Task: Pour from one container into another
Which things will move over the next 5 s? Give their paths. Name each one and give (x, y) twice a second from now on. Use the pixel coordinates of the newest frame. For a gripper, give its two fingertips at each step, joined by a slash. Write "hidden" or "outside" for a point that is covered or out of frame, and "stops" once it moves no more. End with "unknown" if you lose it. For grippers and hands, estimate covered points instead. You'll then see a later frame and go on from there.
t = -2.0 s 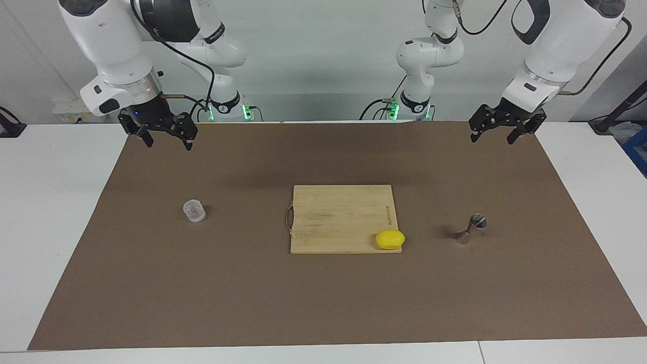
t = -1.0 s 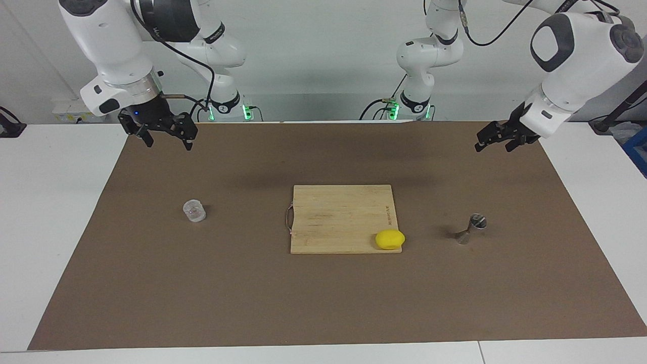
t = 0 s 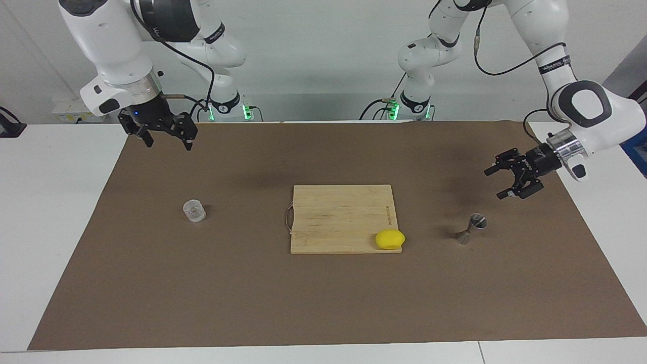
metal jigger: (471, 230) (471, 230) (471, 230) (471, 230) (471, 230) (471, 230) (470, 230) (466, 229) (428, 228) (354, 216) (329, 212)
robot's left gripper: (500, 196)/(487, 175) (504, 210)/(482, 187) (497, 219)/(474, 197) (497, 227)/(472, 205) (495, 229)/(469, 208) (491, 231)/(468, 211) (485, 229)/(472, 218) (484, 229)/(470, 217) (444, 227)/(432, 212) (362, 215)/(354, 200) (323, 210)/(316, 196)
robot's right gripper: (152, 144)/(188, 147) (152, 144)/(188, 147) (152, 144)/(188, 147) (152, 144)/(188, 147) (152, 144)/(188, 147) (152, 144)/(188, 147) (152, 144)/(188, 147) (147, 144)/(183, 147) (144, 144)/(180, 148) (128, 147)/(161, 154) (145, 154)/(162, 170)

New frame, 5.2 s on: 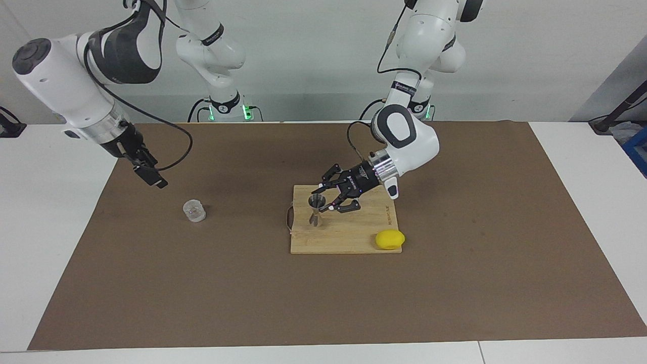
small clear cup: (194, 211) (194, 211) (194, 211) (194, 211) (194, 211) (194, 211) (194, 211) (196, 213) (204, 215) (228, 216) (263, 216)
robot's left gripper: (321, 211)/(314, 197) (325, 215)/(317, 201) (323, 219)/(316, 205) (322, 222)/(315, 208) (321, 222)/(313, 208) (326, 225)/(312, 199) (330, 207)/(318, 180) (368, 207)/(360, 184) (429, 220)/(419, 202) (457, 215)/(457, 198) (455, 191)/(478, 184)
robot's right gripper: (154, 165)/(164, 185) (164, 192)/(160, 217) (172, 196)/(167, 221) (181, 205)/(178, 228) (187, 202)/(187, 224) (194, 204)/(194, 227) (195, 204)/(194, 227) (197, 211)/(196, 223) (207, 211)/(204, 225) (232, 214)/(228, 229) (264, 213)/(261, 228)

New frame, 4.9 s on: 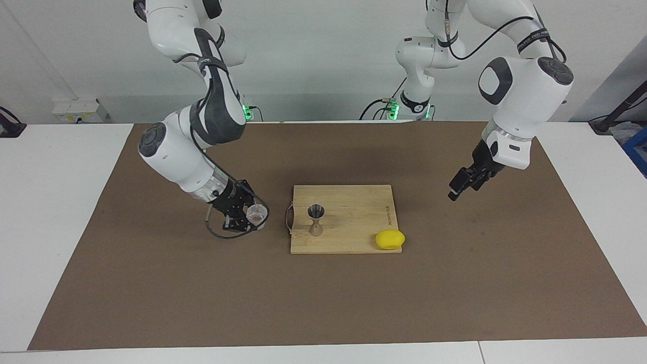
small clear cup: (257, 216) (286, 214) (298, 213) (300, 215) (298, 216) (298, 215) stops
robot's left gripper: (454, 198)/(474, 188) (464, 162)/(494, 160) (481, 139)/(513, 137) (474, 141)/(506, 141) (481, 132)/(515, 131) stops
robot's right gripper: (257, 213)/(254, 228) (283, 212)/(281, 227) (292, 212)/(292, 226) (294, 214)/(296, 228) (291, 215)/(295, 228) (294, 214)/(299, 226) stops

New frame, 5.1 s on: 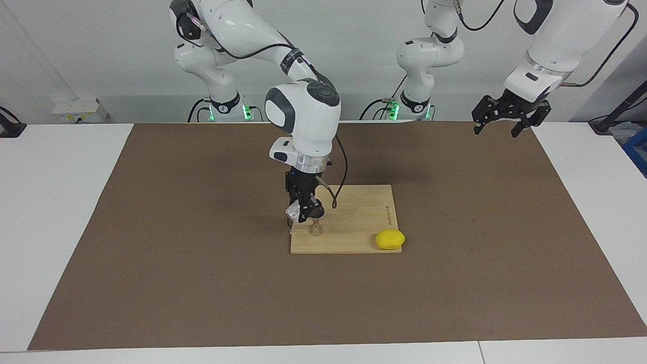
small clear cup: (297, 210) (295, 213) (281, 219) (253, 223) (220, 223) (201, 219) (192, 215) stops
robot's right gripper: (293, 209)/(301, 220) (293, 210)/(299, 223) (279, 216)/(280, 230) (246, 221)/(245, 236) (224, 220)/(222, 234) (202, 215)/(200, 229) (195, 213)/(194, 226) (192, 206)/(188, 230) (174, 200)/(173, 224) (168, 196)/(177, 214) (193, 193)/(214, 205)

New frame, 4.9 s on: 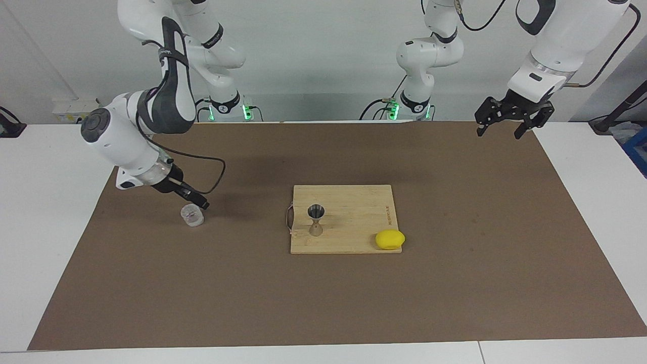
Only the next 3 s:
robot's right gripper: (187, 194)/(206, 207) (198, 188)/(224, 196) (178, 163)/(210, 171) (165, 148)/(198, 155) (169, 144)/(202, 151) stops

